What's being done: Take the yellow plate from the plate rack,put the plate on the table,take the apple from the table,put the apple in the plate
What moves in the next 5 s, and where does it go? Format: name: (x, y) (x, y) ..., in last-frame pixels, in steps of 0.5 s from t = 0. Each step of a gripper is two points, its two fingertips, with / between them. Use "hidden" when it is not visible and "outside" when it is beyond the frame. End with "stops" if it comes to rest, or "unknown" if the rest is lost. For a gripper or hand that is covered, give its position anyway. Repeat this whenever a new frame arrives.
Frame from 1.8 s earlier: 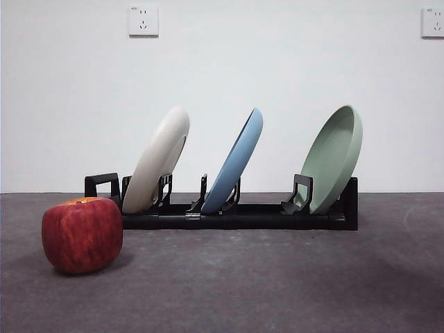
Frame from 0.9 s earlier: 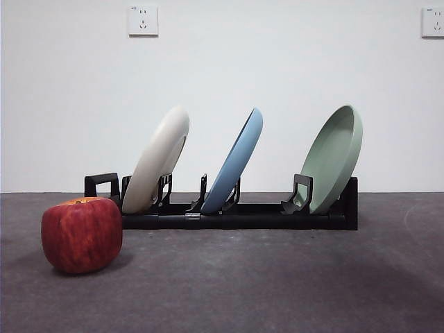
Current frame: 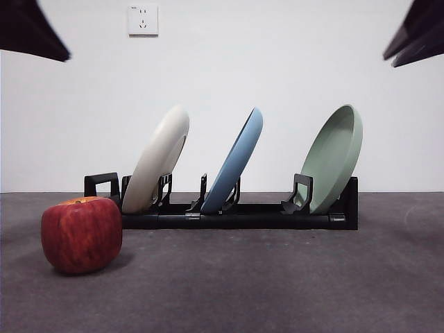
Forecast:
pale cream plate: (156, 160) (156, 160) (156, 158) (152, 122) (138, 14) (191, 40) (238, 177) (248, 254) (250, 263) stops
left gripper: (66, 60)/(70, 57) (120, 92)/(135, 87) (166, 114)/(185, 109) (173, 103)/(182, 105) outside (276, 10)/(284, 14) (291, 153)/(303, 161) (297, 256)/(319, 275) (291, 197)/(325, 212) outside outside
right gripper: (384, 58)/(393, 66) (376, 53)/(399, 71) (369, 49)/(403, 74) (368, 41)/(402, 65) (366, 11)/(398, 36) outside outside outside outside outside outside

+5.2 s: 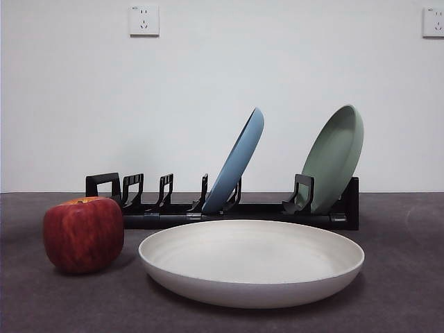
red apple: (83, 235) (83, 235) (83, 235) (86, 230) (207, 8) (329, 5) (268, 173) (240, 237) (236, 238) (237, 239) (232, 239)
right gripper: outside (27, 94)/(113, 111) (30, 266)/(114, 239) (46, 267)/(113, 241) (169, 25)/(216, 45) (291, 14)/(338, 38) (230, 200)/(293, 194) (202, 269)/(271, 248) (197, 260)/(265, 241) (195, 217)/(258, 204) (248, 110)/(284, 117)

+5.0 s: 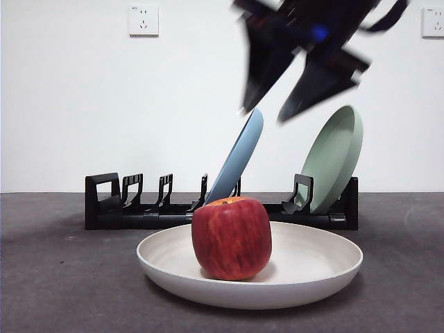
right gripper: (243, 113)/(280, 121) (357, 30)/(375, 21) (399, 22)/(417, 16) (434, 78)/(441, 80) outside outside outside outside outside outside outside

